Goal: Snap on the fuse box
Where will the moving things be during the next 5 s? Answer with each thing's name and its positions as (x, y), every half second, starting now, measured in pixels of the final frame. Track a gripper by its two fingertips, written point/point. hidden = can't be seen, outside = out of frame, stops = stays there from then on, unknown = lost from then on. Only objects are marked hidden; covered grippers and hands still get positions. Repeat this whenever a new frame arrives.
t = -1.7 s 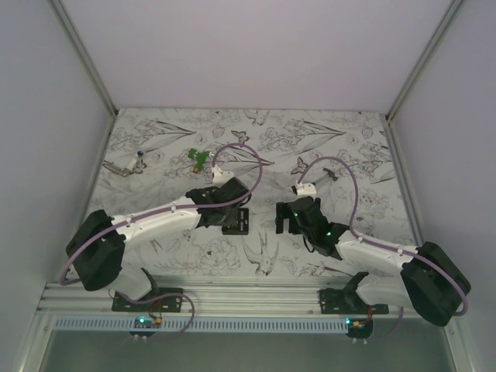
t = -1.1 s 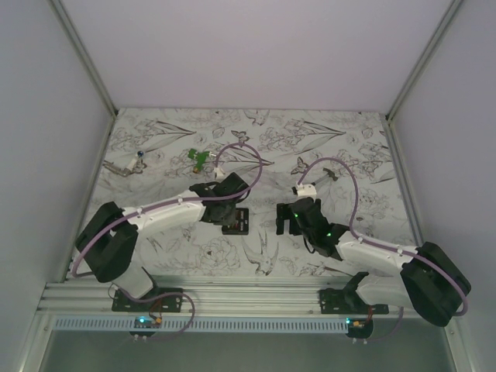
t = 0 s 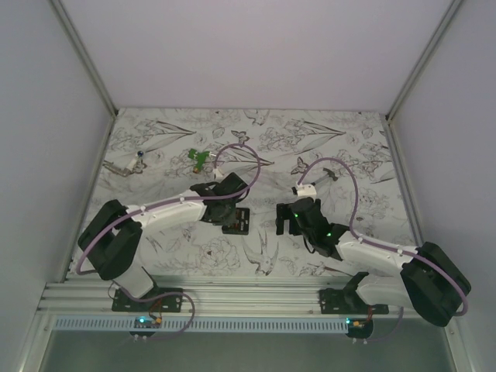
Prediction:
robot's left gripper: (229, 223)/(229, 223) (228, 224)/(229, 224) (229, 223)/(229, 223) (229, 224)/(230, 224) (233, 220)/(233, 220) (234, 226)/(234, 226) (225, 220)/(233, 219) (214, 235)/(216, 235) (229, 235)/(232, 235) (212, 235)/(229, 229) (208, 233)/(228, 226)
robot's right gripper: (277, 221)/(301, 217) (277, 220)/(301, 217) (277, 220)/(301, 217) (276, 221)/(301, 217) (276, 221)/(300, 217) (274, 219)/(298, 214) (272, 225)/(295, 220) (268, 222)/(291, 216) (258, 184)/(283, 180) (246, 172)/(269, 165) (261, 189)/(283, 180)

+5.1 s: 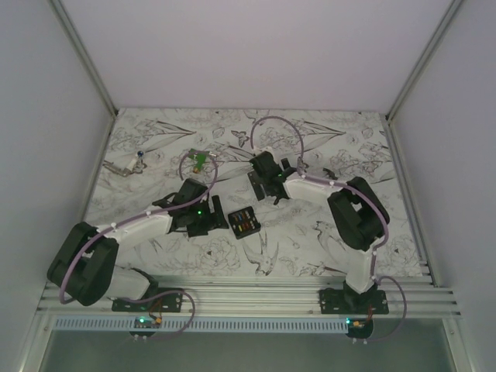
black fuse box: (244, 222) (244, 222) (244, 222) (244, 222) (244, 222) (244, 222) (244, 224) (244, 227) (244, 232) stops
robot's left gripper: (208, 232)/(228, 226) (211, 220)/(230, 215) (210, 225)/(230, 220) (211, 229)/(232, 225) (211, 233)/(234, 231) (224, 217)/(251, 221) (225, 193)/(250, 196) (238, 213)/(262, 221) (234, 213)/(260, 223) (199, 225)/(224, 224) (212, 236)/(230, 233)
robot's right gripper: (265, 192)/(287, 183) (267, 189)/(291, 184) (270, 189)/(294, 187) (269, 195)/(292, 192) (270, 196)/(292, 193) (282, 198)/(306, 195) (293, 204)/(318, 202) (295, 201)/(320, 200) (290, 203)/(314, 197) (249, 218)/(262, 198) (253, 219)/(266, 198)

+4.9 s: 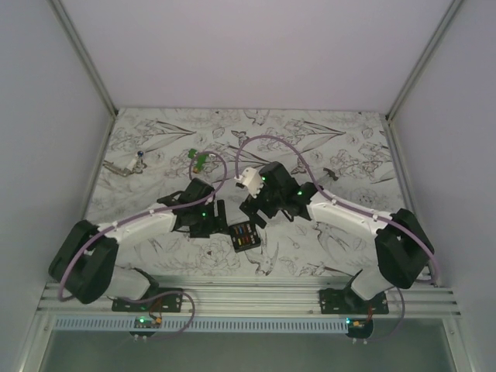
black fuse box: (245, 236) (239, 229) (243, 218) stops
robot's left gripper: (210, 236)/(229, 232) (217, 221)/(229, 219) (222, 204)/(240, 204) (190, 213)/(212, 205) (187, 216)/(210, 207) (188, 217)/(211, 208) (189, 218)/(212, 209) (190, 219)/(213, 210) (201, 220)/(220, 214) (219, 219)/(232, 215) (225, 221)/(235, 219)
robot's right gripper: (252, 219)/(264, 199) (257, 220)/(270, 199) (251, 223)/(262, 202) (238, 222)/(248, 201) (238, 226)/(247, 205) (238, 226)/(248, 205) (238, 227)/(248, 205) (238, 228)/(247, 206) (235, 219)/(248, 197) (255, 218)/(273, 212) (252, 220)/(262, 219)

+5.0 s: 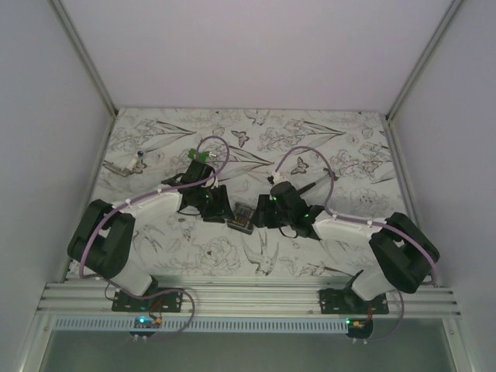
black fuse box: (243, 219) (243, 218) (244, 221) (244, 222) (247, 224) (251, 226) (252, 226) (254, 227) stops
clear plastic fuse box cover: (243, 217) (243, 216) (244, 220) (244, 221) (247, 223) (251, 225) (252, 225) (254, 225) stops
robot's left gripper: (225, 221)/(235, 219) (228, 224)/(233, 223) (229, 231)/(236, 229) (227, 221)/(235, 219) (233, 224)/(235, 224) (237, 229)/(240, 229) (239, 231)/(242, 231) (235, 230)/(243, 229) (235, 214)/(244, 212) (240, 219)/(245, 218) (236, 221)/(245, 219)
robot's right gripper: (251, 220)/(261, 220) (248, 223)/(254, 223) (253, 228)/(262, 227) (263, 222)/(275, 220) (255, 223)/(267, 223) (255, 227)/(264, 227) (256, 227)/(264, 227) (259, 227)/(272, 226) (258, 209)/(270, 208) (258, 213)/(263, 212) (263, 218)/(271, 217)

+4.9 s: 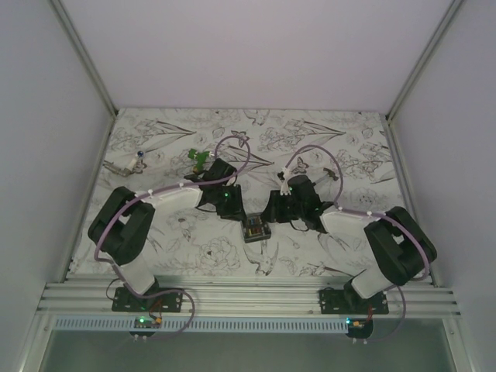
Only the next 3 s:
robot's left gripper: (240, 220)/(246, 219) (237, 229)/(248, 228) (243, 238)/(252, 238) (242, 238)/(251, 237) (200, 211)/(225, 205) (137, 210)/(163, 200) (151, 195)/(177, 193)
robot's right gripper: (261, 217)/(268, 216) (268, 228)/(277, 227) (264, 234)/(271, 233) (264, 231)/(269, 231) (296, 191)/(320, 193) (336, 189)/(361, 195) (332, 181)/(357, 183)

